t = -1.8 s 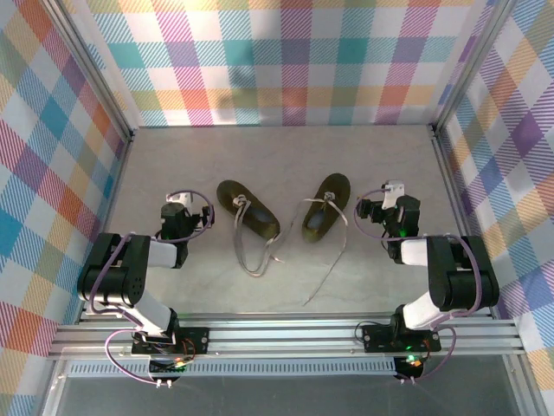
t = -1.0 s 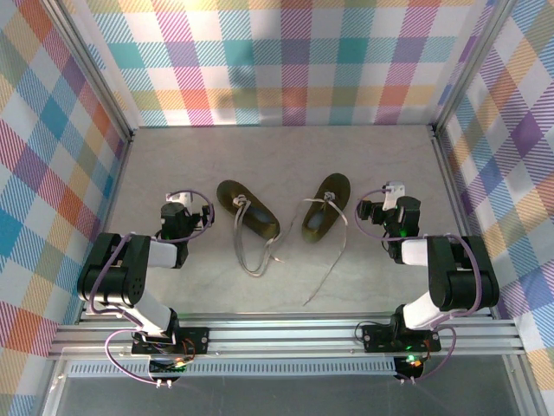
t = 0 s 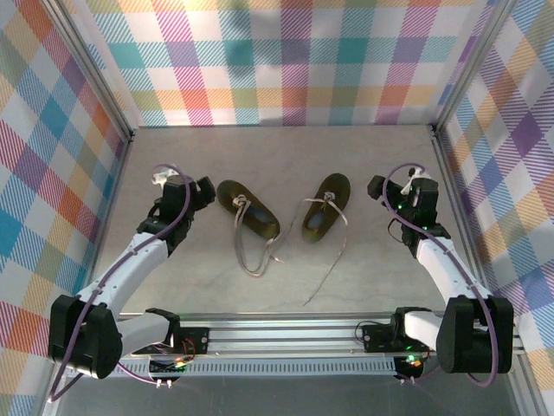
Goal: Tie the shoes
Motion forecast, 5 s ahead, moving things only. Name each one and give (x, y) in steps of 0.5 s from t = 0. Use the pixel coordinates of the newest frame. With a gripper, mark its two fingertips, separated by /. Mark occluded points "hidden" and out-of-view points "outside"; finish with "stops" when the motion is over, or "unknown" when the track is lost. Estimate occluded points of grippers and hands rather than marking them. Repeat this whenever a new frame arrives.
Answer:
olive green shoe with white laces: (248, 210) (248, 210) (248, 210) (248, 210) (268, 213) (289, 215) (301, 215) (299, 193) (306, 188) (309, 186) (314, 186)
olive green shoe with white laces: (326, 207) (326, 207) (326, 207) (326, 207) (326, 207) (342, 206) (368, 205) stops
robot's left gripper: (174, 196)/(203, 183) (192, 220)/(219, 206) (190, 229)/(213, 212) (186, 226)/(207, 209) (187, 229)/(209, 214) (214, 224)/(240, 215) (225, 228)/(251, 223) (252, 239)/(279, 241) (260, 230)/(283, 229) (274, 223)/(297, 221) (294, 219)/(303, 218)
robot's right gripper: (376, 180)/(400, 193) (305, 200)/(324, 198) (261, 213)/(278, 204) (259, 214)/(269, 207) (278, 214)/(279, 214) (338, 225)/(339, 225) (316, 220)/(316, 220) (315, 203)/(316, 203) (319, 198)/(319, 199) (322, 198)/(323, 198) (323, 197)/(324, 197)

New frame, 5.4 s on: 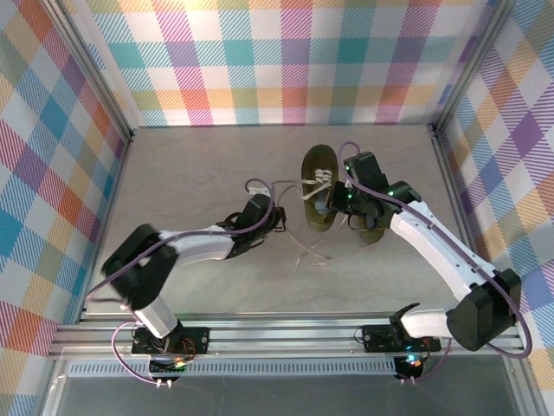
olive green shoe with white laces: (319, 187) (280, 215) (277, 225) stops
robot's left gripper: (282, 213)/(283, 213) (213, 211)/(213, 211) (213, 234)/(213, 234) (231, 233)/(231, 232) (243, 227)/(244, 227) (239, 222)/(239, 222) (238, 221)/(238, 221) (235, 220)/(240, 220) (233, 220)/(239, 220) (222, 235)/(236, 234) (227, 251)/(237, 250)
robot's right gripper: (332, 199)/(332, 199) (295, 222)/(295, 222) (282, 235)/(293, 237) (288, 223)/(303, 221) (278, 227)/(294, 221) (257, 241)/(264, 231) (242, 236)/(248, 226) (251, 227)/(251, 227) (280, 219)/(280, 219) (289, 208)/(289, 208) (289, 203)/(289, 203)

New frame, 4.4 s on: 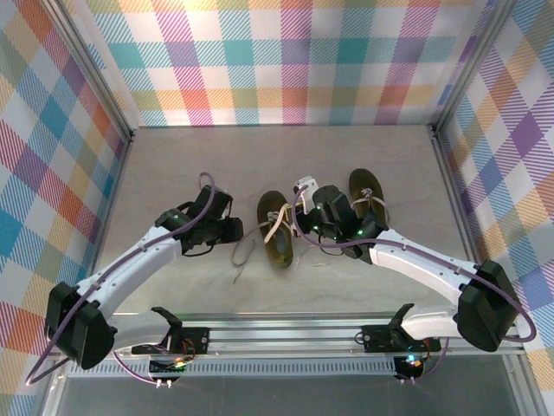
robot's left gripper: (224, 231)/(237, 230) (224, 249)/(236, 248) (228, 252)/(237, 251) (230, 252)/(231, 252) (229, 243)/(229, 243) (230, 243)/(231, 243) (230, 240)/(230, 240) (229, 238)/(230, 238) (229, 237)/(230, 237) (227, 228)/(227, 228) (223, 227)/(223, 227)
robot's right gripper: (289, 209)/(289, 209) (288, 204)/(288, 204) (290, 203)/(290, 203) (285, 202)/(285, 202) (260, 184)/(260, 184) (244, 186)/(244, 186) (238, 208)/(238, 208) (239, 220)/(247, 219) (260, 223)/(272, 219) (251, 258)/(261, 253) (242, 259)/(254, 256)

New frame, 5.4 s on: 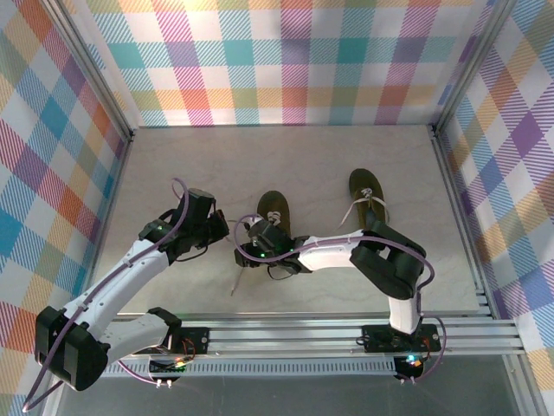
robot's left gripper: (223, 226)/(223, 226) (224, 225)/(224, 225) (228, 218)/(228, 218) (233, 218)/(233, 217) (234, 218)/(235, 217) (220, 228)/(233, 222) (222, 243)/(231, 240) (241, 247)/(247, 246) (247, 242)/(252, 241) (248, 244)/(253, 243) (249, 245)/(249, 245)
robot's right gripper: (238, 254)/(248, 252) (244, 234)/(244, 234) (245, 213)/(245, 213) (251, 210)/(251, 210) (255, 216)/(255, 216) (263, 215)/(263, 215) (257, 206)/(257, 206) stops

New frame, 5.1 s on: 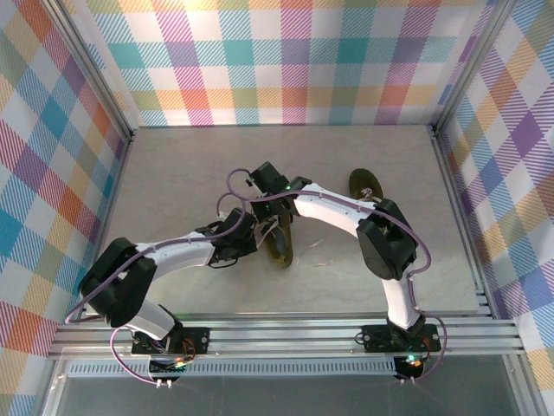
robot's left gripper: (248, 244)/(248, 244) (243, 239)/(243, 239) (245, 235)/(246, 235) (250, 234)/(251, 233) (246, 242)/(248, 242) (245, 245)/(253, 243) (250, 241)/(258, 238) (254, 239)/(258, 238) (251, 233)/(251, 233) (248, 240)/(254, 238) (250, 240)/(259, 238)
robot's right gripper: (261, 207)/(261, 207) (266, 197)/(266, 197) (268, 193)/(268, 193) (267, 191)/(267, 191) (267, 183)/(267, 183) (267, 183)/(267, 183) (267, 183)/(267, 183) (267, 183)/(267, 183) (264, 188)/(264, 188) stops

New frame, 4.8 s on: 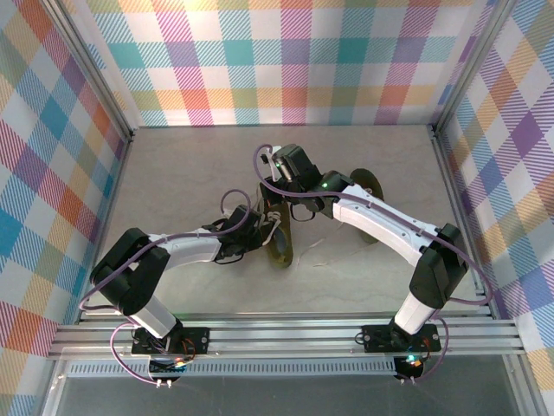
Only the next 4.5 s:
robot's left gripper: (249, 241)/(257, 238) (250, 240)/(259, 237) (260, 235)/(261, 235) (252, 227)/(253, 227) (249, 231)/(249, 231) (249, 226)/(249, 226) (247, 229)/(248, 229) stops
robot's right gripper: (264, 187)/(264, 187) (264, 187)/(264, 187) (264, 187)/(264, 187) (264, 186)/(264, 186) (265, 191)/(265, 191) (259, 205)/(259, 205) (260, 218)/(262, 218) (255, 218)/(263, 216) (277, 234)/(286, 230) (261, 256)/(269, 252)

